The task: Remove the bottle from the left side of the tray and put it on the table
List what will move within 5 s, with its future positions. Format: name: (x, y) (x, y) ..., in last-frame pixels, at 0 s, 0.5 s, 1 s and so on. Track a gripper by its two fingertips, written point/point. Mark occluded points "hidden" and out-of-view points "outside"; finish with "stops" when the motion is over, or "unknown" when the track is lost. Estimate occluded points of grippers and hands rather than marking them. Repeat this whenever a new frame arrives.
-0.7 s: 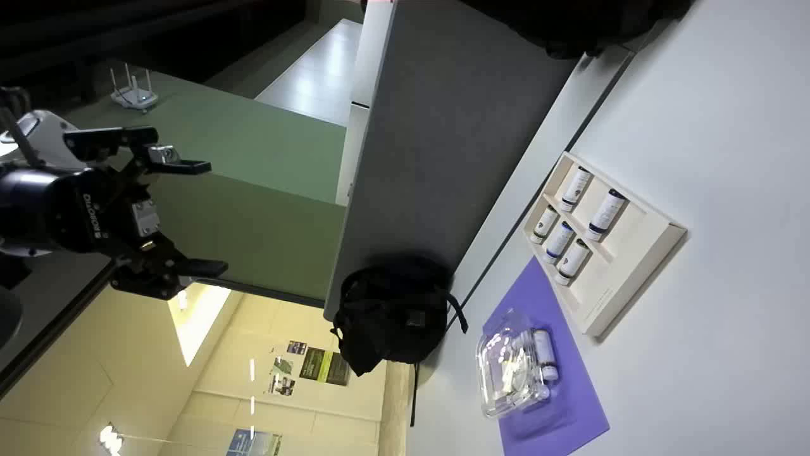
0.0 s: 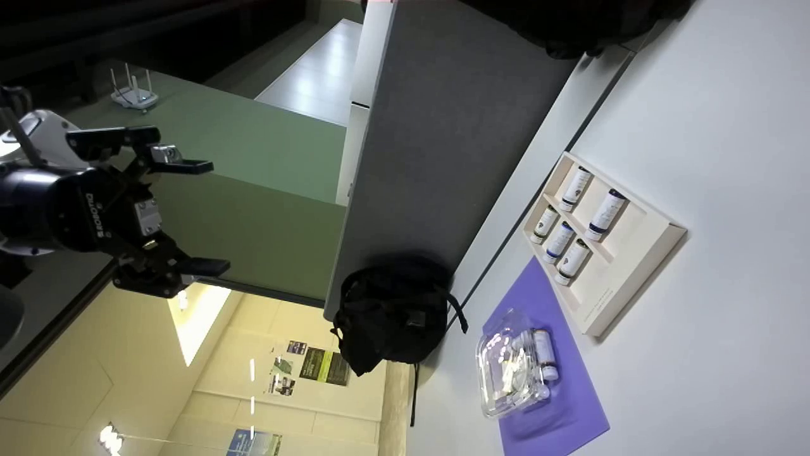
gripper: (206, 167)/(223, 261) (338, 187)/(333, 246) (433, 222)/(415, 252) (438, 220)/(419, 247) (465, 253)/(437, 261) (479, 265)/(450, 266) (512, 266)/(482, 254) (559, 254)/(530, 229) (586, 256)/(560, 225) (595, 279)/(573, 246) (595, 281)/(579, 258)

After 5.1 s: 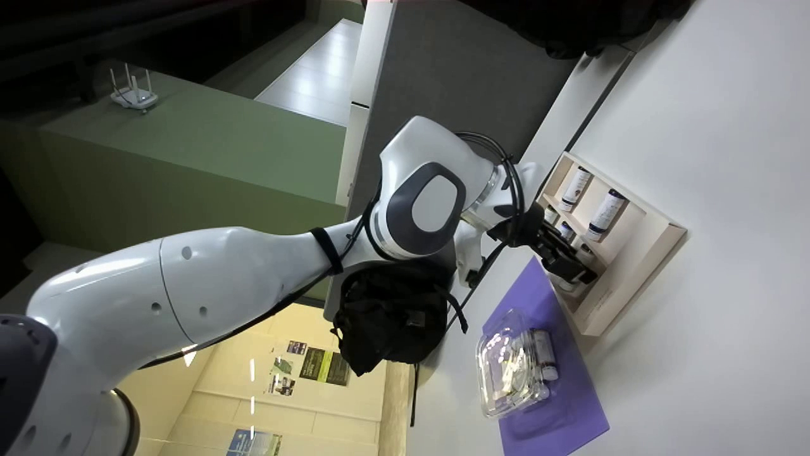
small white bottle with dark label: (572, 261) (528, 265) (484, 269) (490, 306) (504, 348) (515, 356) (511, 364) (489, 342) (467, 321) (449, 301) (485, 293)
gripper: (594, 279)/(580, 259) (571, 269)/(563, 257) (492, 269)/(486, 259) (487, 338)/(482, 330) (515, 352)/(508, 344) (528, 358)/(518, 352) (523, 362)/(511, 359) (502, 352)/(490, 350) (472, 325)/(461, 323) (456, 296)/(446, 294) (501, 293)/(491, 289)

